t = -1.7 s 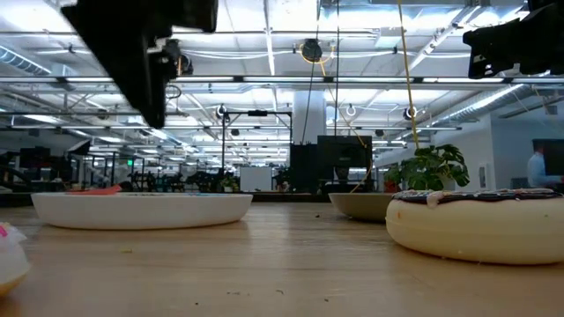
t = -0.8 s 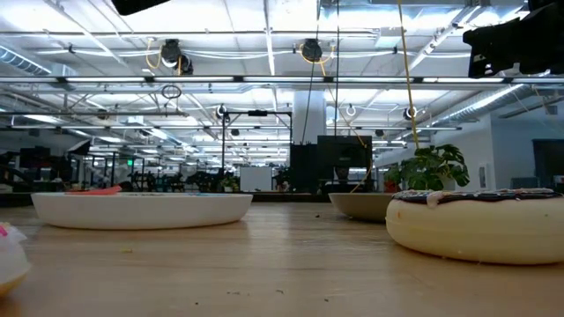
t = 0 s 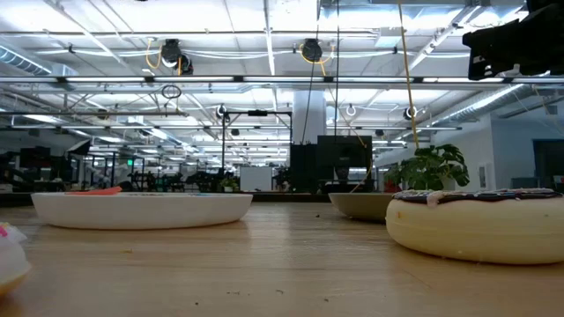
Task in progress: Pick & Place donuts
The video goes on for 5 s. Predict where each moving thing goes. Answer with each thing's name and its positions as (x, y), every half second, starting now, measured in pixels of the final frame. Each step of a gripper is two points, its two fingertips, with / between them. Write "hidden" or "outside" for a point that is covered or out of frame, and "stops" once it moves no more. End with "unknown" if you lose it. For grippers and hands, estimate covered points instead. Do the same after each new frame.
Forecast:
white sprinkled donut: (5, 259) (5, 259) (5, 259) (6, 262) (7, 269) hidden hidden hidden hidden (171, 173) (148, 201)
robot's left gripper: outside (97, 51)/(59, 19) (53, 162)/outside (25, 221)/outside outside outside outside outside (219, 96)/(219, 96) (175, 172)/(175, 172) (161, 209)/(158, 210)

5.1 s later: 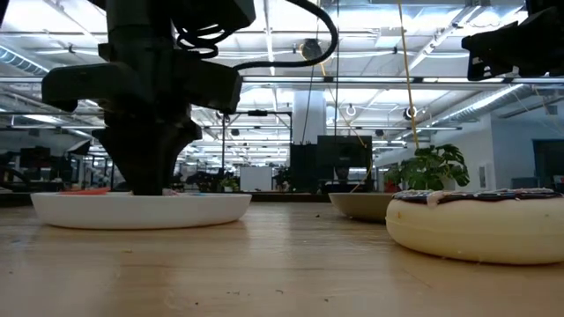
white sprinkled donut: (148, 203) (136, 200) stops
robot's left gripper: (160, 209)/(155, 211) (174, 168)/(151, 167) outside outside (153, 21)/(153, 21) (141, 71)/(141, 71) (136, 89)/(136, 89) stops
robot's right gripper: (467, 41)/(467, 41) (467, 41)/(467, 41) (467, 42)/(467, 42) (468, 43)/(468, 43) (467, 27)/(467, 27) (465, 25)/(465, 25) (461, 27)/(461, 27) (460, 31)/(460, 31) (460, 19)/(460, 19) stops

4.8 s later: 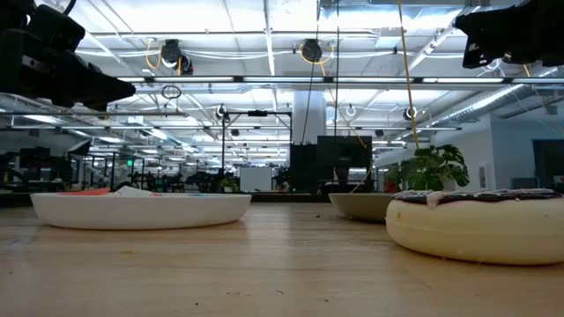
blue frosted donut: hidden hidden hidden hidden hidden hidden hidden hidden (538, 139) (424, 48) (373, 148)
robot's left gripper: (137, 89)/(134, 87) (137, 89)/(134, 87) (137, 88)/(134, 87) (137, 87)/(134, 86) (139, 74)/(136, 73) stops
robot's right gripper: (460, 19)/(460, 19) (438, 22)/(438, 22) (414, 14)/(414, 14) outside outside outside outside outside outside (428, 52)/(428, 52) (378, 153)/(378, 153)

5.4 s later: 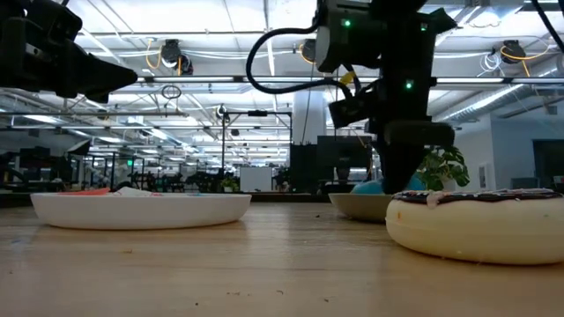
robot's right gripper: (393, 200)/(393, 200) (394, 203)/(391, 199) (391, 165)/(386, 162) (425, 78)/(416, 92) outside/(555, 58) outside outside outside outside outside outside

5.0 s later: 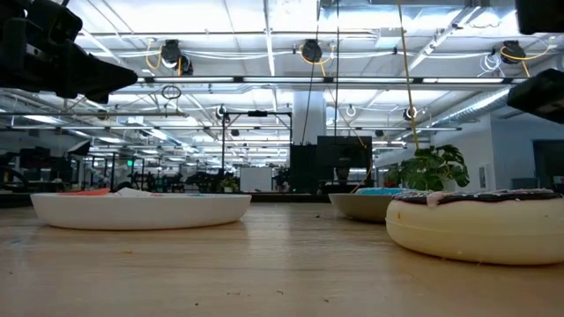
blue frosted donut: (387, 200) (387, 200) (387, 200) (387, 200) (389, 200) (395, 200) (398, 200) stops
pink frosted donut: hidden (493, 53) (481, 88) (476, 149) (474, 190) (482, 196) (488, 200) stops
tan plate: (430, 209) (430, 209) (430, 209) (430, 209) (433, 209) (440, 209) (444, 210) stops
robot's right gripper: outside (531, 77)/(529, 77) (473, 117)/(473, 117) (468, 186)/(468, 186) (466, 205)/(466, 205) (472, 206)/(466, 205) (474, 186)/(464, 187) (435, 82)/(424, 103) (455, 10)/(447, 18) (458, 64)/(448, 67) (513, 115)/(441, 125)

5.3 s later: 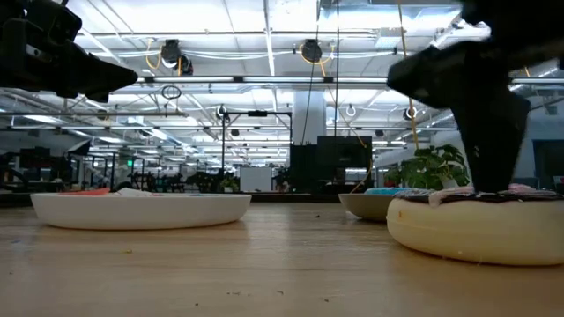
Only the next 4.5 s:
pink frosted donut: (489, 200) (489, 200) (489, 200) (489, 200) (489, 200) (474, 200) stops
chocolate frosted donut: (485, 227) (479, 227) (446, 105) (422, 69) (415, 154) (420, 185) (418, 185) stops
tan plate: (445, 210) (445, 210) (445, 210) (445, 210) (445, 210) (431, 210) stops
robot's left gripper: (139, 75)/(136, 73) (139, 76)/(136, 73) (139, 76)/(136, 74) (139, 76)/(136, 74) (139, 76)/(136, 74) (139, 76)/(136, 74) (139, 76)/(136, 74) (139, 76)/(136, 74) (140, 65)/(137, 63) (140, 62)/(137, 59)
robot's right gripper: outside/(491, 210) outside/(499, 277) (476, 140)/(467, 141) (418, 50)/(417, 51) (418, 155)/(417, 156) (425, 199)/(424, 200) (425, 184)/(410, 187) (421, 149)/(405, 155) (433, 54)/(415, 67) outside

